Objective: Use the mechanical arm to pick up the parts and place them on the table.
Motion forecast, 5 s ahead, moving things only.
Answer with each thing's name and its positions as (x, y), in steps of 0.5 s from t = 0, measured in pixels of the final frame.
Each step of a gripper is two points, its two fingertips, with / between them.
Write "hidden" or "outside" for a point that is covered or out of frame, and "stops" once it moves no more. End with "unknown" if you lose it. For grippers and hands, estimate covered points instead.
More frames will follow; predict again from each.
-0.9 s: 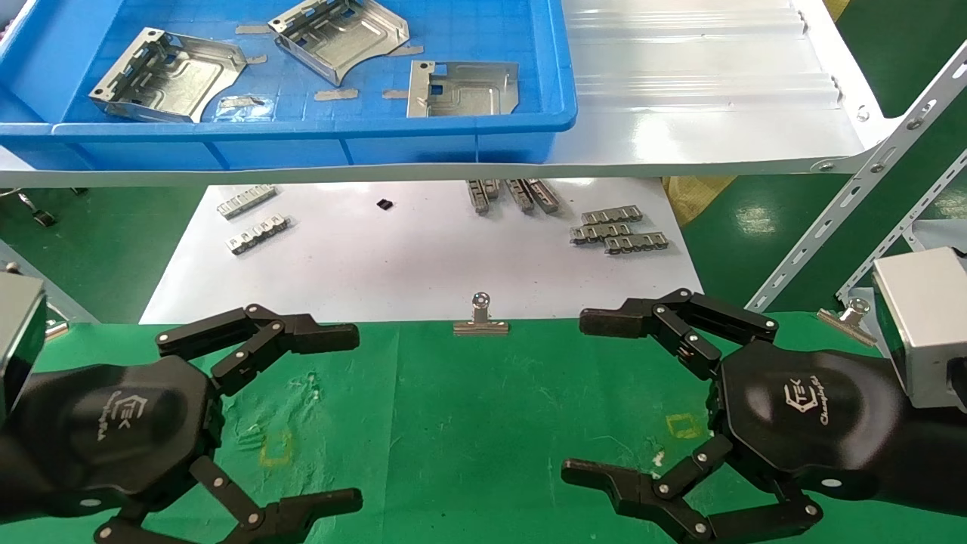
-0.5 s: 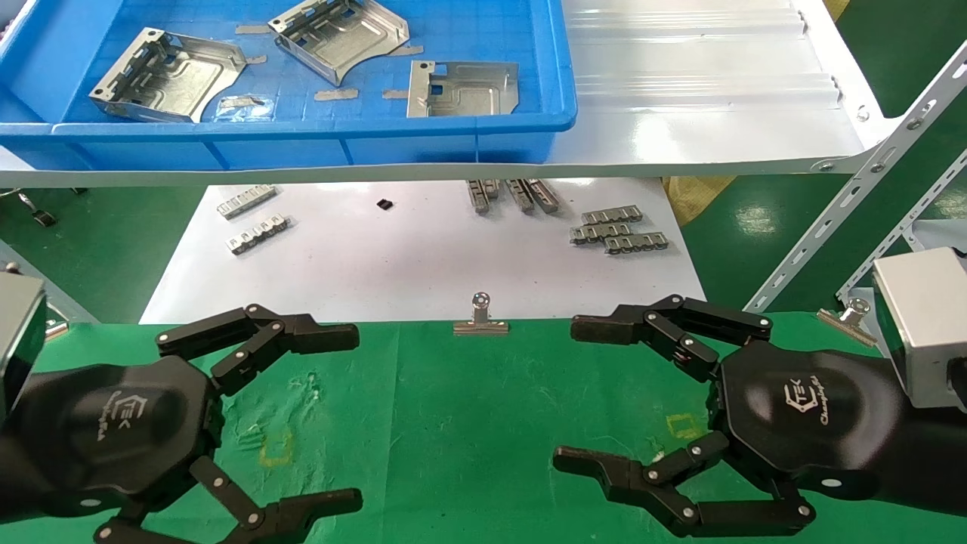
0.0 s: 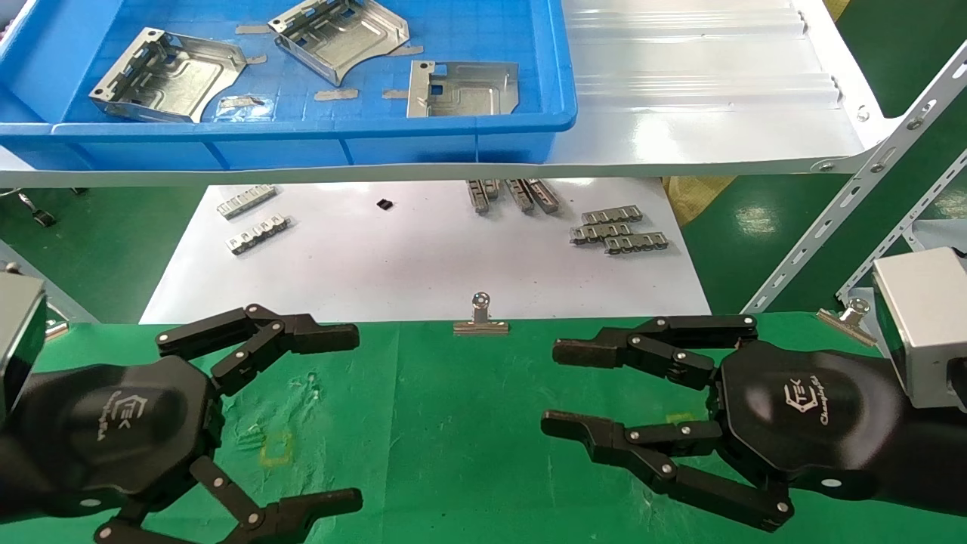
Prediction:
silver metal bracket housing: (340, 33) (340, 33) (340, 33) (340, 33) (340, 33) (340, 33) (340, 33) (340, 24) (341, 13) (341, 2) (336, 67)
robot's left gripper: (341, 493)/(341, 358) (341, 493)/(341, 358) (341, 493)/(341, 358) (346, 401)/(335, 283) (369, 90)/(327, 22) (377, 11)/outside (360, 27)/outside (347, 20)/outside (328, 11)/outside outside outside
robot's right gripper: (551, 433)/(559, 346) (546, 399)/(548, 373) (546, 390)/(547, 382) (546, 390)/(547, 382) (546, 401)/(549, 372) (552, 435)/(560, 345) (565, 464)/(575, 327) (570, 473)/(580, 322) stops

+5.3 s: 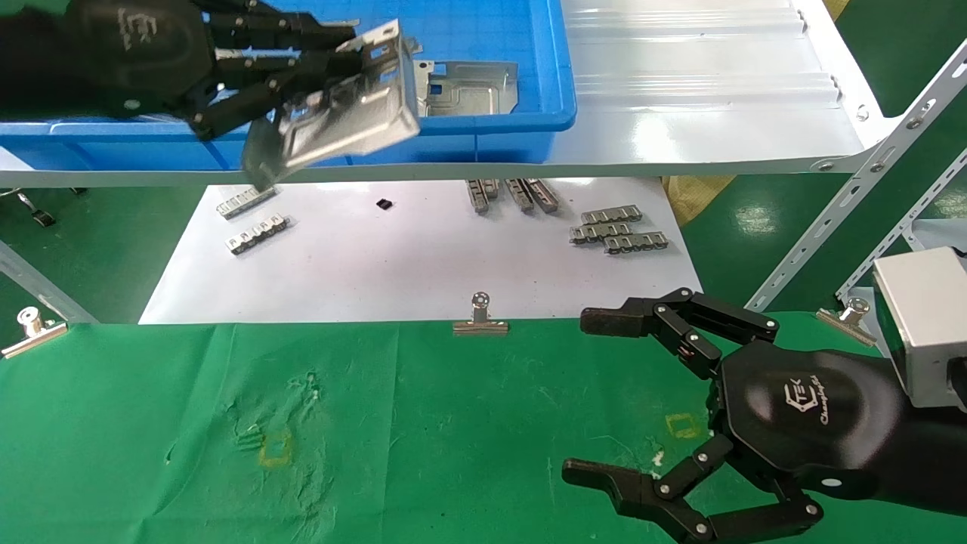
silver metal bracket housing: (332, 106) (280, 302) (268, 466) (262, 454) (272, 447) stops
robot's left gripper: (340, 52)/(337, 38) (318, 260)/(318, 247) (292, 398)/(294, 390) (278, 409)/(279, 402) (282, 414)/(283, 403) (295, 430)/(292, 396) (293, 442)/(284, 372) (311, 447)/(299, 356) (329, 451)/(318, 349) (339, 466)/(332, 349) (342, 487)/(339, 356)

